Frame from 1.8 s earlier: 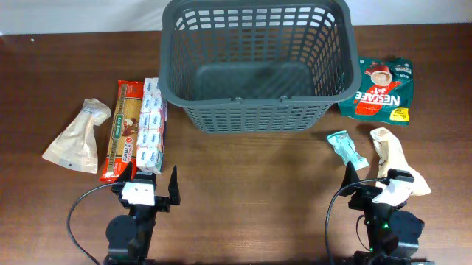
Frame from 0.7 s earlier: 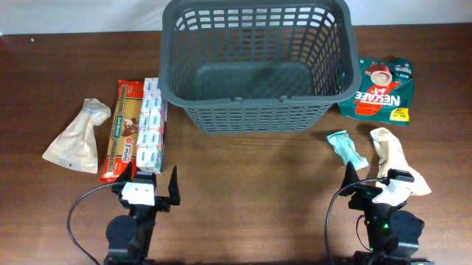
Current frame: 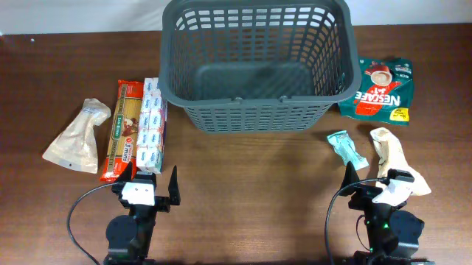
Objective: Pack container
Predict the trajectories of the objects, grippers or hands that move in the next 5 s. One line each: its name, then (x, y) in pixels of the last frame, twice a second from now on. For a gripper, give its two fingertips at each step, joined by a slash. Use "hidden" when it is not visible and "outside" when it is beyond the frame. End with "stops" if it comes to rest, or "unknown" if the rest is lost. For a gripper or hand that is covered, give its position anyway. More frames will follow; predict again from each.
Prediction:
green Nescafe coffee bag: (378, 91) (378, 91) (378, 91) (378, 91) (375, 90) (370, 86) (381, 76) (394, 74) (398, 77) stops
robot's right gripper: (351, 164)/(387, 170) (345, 169)/(380, 173) (395, 84)/(441, 93) (416, 65)/(449, 80) (386, 91)/(413, 102) (379, 87)/(379, 88) (396, 76)/(396, 76) (418, 39)/(418, 39) (395, 52)/(424, 54) (374, 73)/(404, 70) (380, 79)/(381, 79)

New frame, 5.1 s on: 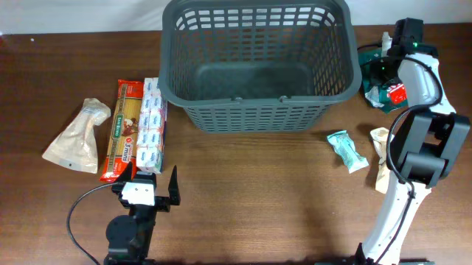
green Nescafe coffee bag: (395, 78) (396, 79) (397, 80) (396, 80) (394, 80) (394, 71) (370, 61) (330, 56) (289, 50) (275, 63) (279, 79)
robot's right gripper: (380, 79)/(380, 79) (397, 60)/(397, 60) (413, 37)/(414, 37) (370, 79)/(395, 77) (366, 90)/(388, 86) (379, 87)/(380, 87) (428, 17)/(429, 17) outside (292, 27)/(293, 26) (277, 70)/(277, 70) (277, 46)/(315, 22)

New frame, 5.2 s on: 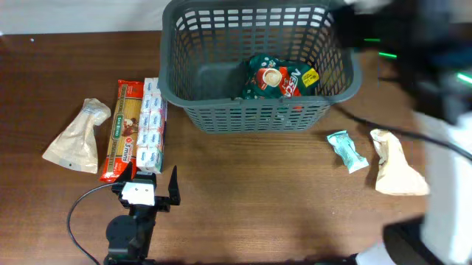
beige pouch: (397, 165) (397, 165) (397, 165) (400, 153) (391, 128) (327, 81) (270, 48) (235, 73) (223, 82) stops
robot's right gripper: (342, 9)/outside (408, 88)/(448, 92) (379, 140)/(412, 140) (386, 150)/(393, 151) (417, 87)/(417, 87) outside (243, 35)/(243, 34) (227, 71)/(242, 53) outside (367, 107)/(389, 111) (345, 143)/(365, 147)

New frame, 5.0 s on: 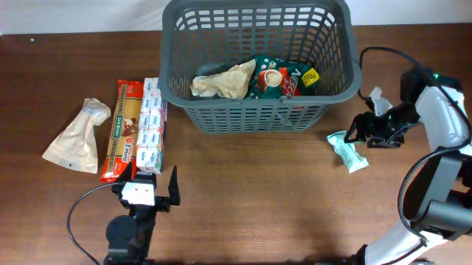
small teal packet: (347, 151) (347, 150) (356, 129) (402, 22) (344, 36) (286, 50) (236, 62) stops
robot's left gripper: (134, 164)/(173, 167) (134, 164)/(173, 167) (134, 164)/(173, 167) (134, 164)/(173, 167) (134, 164)/(173, 167) (134, 164)/(173, 167) (134, 164)/(173, 167) (117, 167)/(159, 163) (89, 120)/(135, 110) (128, 132)/(161, 131) (137, 139)/(159, 138)
robot's right gripper: (346, 142)/(365, 146) (340, 156)/(357, 160) (352, 145)/(353, 145) (393, 18)/(393, 19) (264, 41)/(264, 41) (251, 78)/(273, 64) (300, 1)/outside (400, 11)/(444, 21) (393, 57)/(428, 72) (387, 67)/(421, 83) (387, 67)/(421, 83)

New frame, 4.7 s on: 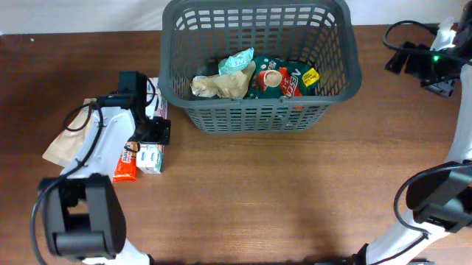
Kleenex tissue multipack: (151, 126) (149, 125) (135, 70) (147, 17) (238, 45) (256, 64) (251, 75) stops
orange spaghetti pack: (125, 130) (125, 130) (125, 130) (125, 130) (125, 130) (125, 130) (125, 130) (125, 130) (125, 130) (125, 129) (107, 71)
robot's left gripper: (133, 136)/(164, 137) (142, 139)/(154, 139) (139, 102)/(144, 102) outside/(144, 2) (238, 51)/(239, 58) (221, 52)/(234, 87) (87, 57)/(126, 65) (104, 108)/(138, 108) (113, 122)/(143, 122) (123, 127)/(135, 127) (109, 80)/(111, 80)

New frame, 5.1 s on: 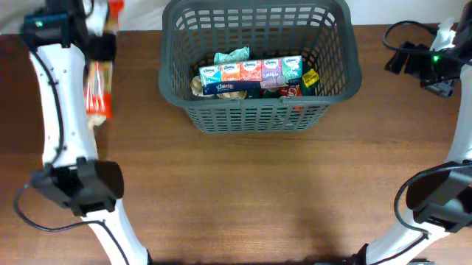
orange spaghetti pack: (103, 57) (225, 10) (249, 66) (248, 56) (247, 52) stops
beige pouch: (77, 138) (77, 138) (77, 138) (77, 138) (77, 138) (77, 136) (76, 131) (74, 110) hidden hidden (254, 86)
robot's left gripper: (103, 46)/(105, 46) (236, 20)/(237, 23) (253, 51)/(255, 79) (156, 23)/(189, 56) (51, 66)/(87, 69) (76, 118)/(103, 119) (79, 125)/(100, 127) (88, 95)/(88, 95) outside (257, 64)/(257, 65) (234, 45)/(255, 80)

